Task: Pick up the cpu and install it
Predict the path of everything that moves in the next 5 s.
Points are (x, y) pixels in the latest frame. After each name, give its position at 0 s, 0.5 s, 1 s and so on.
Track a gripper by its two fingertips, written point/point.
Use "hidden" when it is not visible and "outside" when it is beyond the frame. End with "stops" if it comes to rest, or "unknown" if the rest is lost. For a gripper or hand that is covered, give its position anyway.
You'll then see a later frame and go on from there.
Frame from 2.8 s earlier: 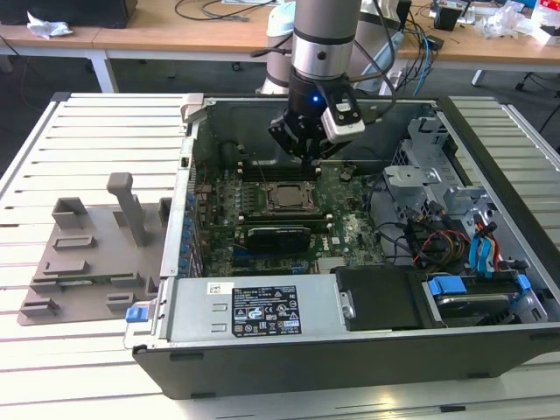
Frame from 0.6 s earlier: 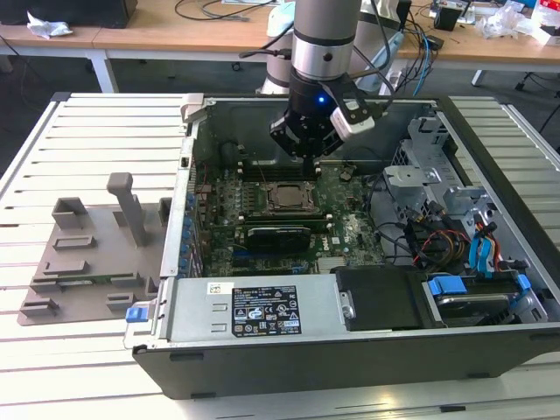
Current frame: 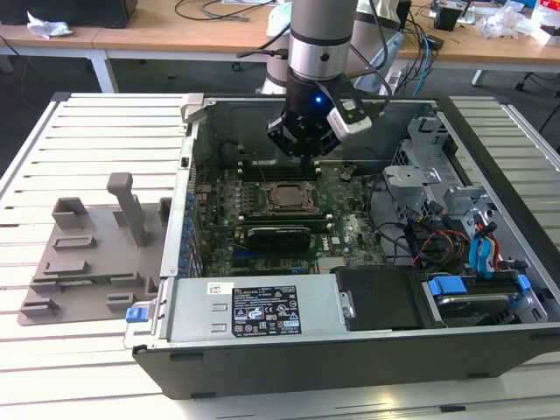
gripper: (304, 172)/(304, 172) (294, 173)/(294, 173) (288, 173)/(287, 173) (283, 173)/(283, 173) (279, 173)/(279, 173) (270, 172)/(270, 172) (270, 172)/(269, 172) (267, 171)/(266, 171) (256, 169)/(255, 169) (248, 164)/(248, 164) (250, 161)/(250, 161)

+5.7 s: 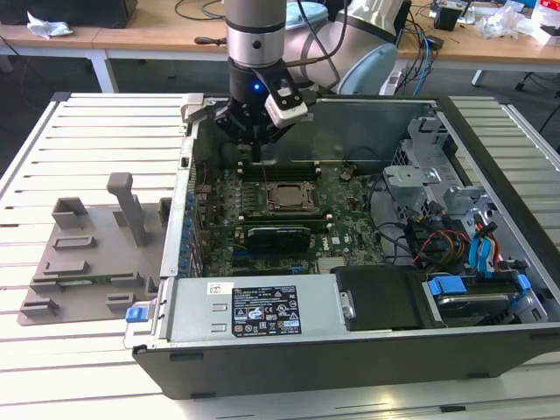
metal CPU socket lever: (264, 169) (268, 169) (272, 170) (279, 172) stops
gripper: (257, 160)/(257, 160) (263, 160)/(263, 160) (267, 160)/(266, 160) (269, 160)/(269, 160) (269, 161)/(269, 161) (269, 163)/(269, 163) (269, 165)/(269, 165) (269, 165)/(269, 165) (269, 167)/(269, 167) (269, 170)/(269, 170) (273, 171)/(273, 171)

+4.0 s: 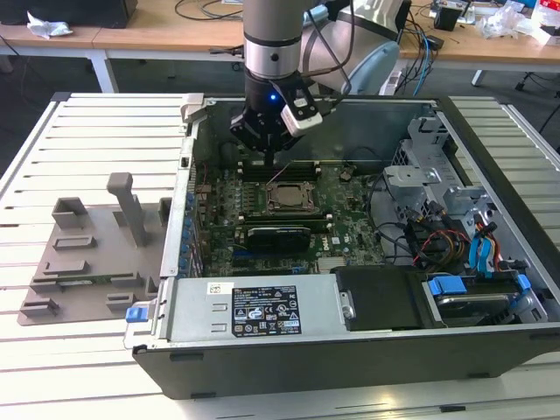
metal CPU socket lever: (280, 172) (281, 172) (282, 173) (283, 173) (286, 175) (288, 178) stops
gripper: (269, 167)/(269, 167) (269, 170)/(269, 170) (273, 171)/(273, 171) (278, 173)/(278, 173) (283, 176)/(283, 176) (289, 180)/(288, 180) (290, 182)/(290, 182) (294, 183)/(294, 183) stops

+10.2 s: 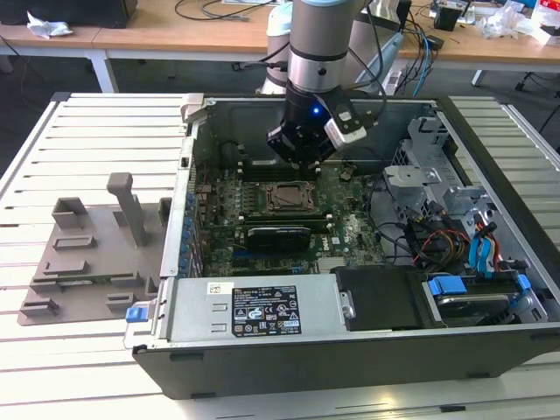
gripper: (302, 178)/(301, 178) (302, 177)/(302, 177) (303, 179)/(303, 179) (304, 178)/(303, 178) (305, 173)/(304, 173) stops

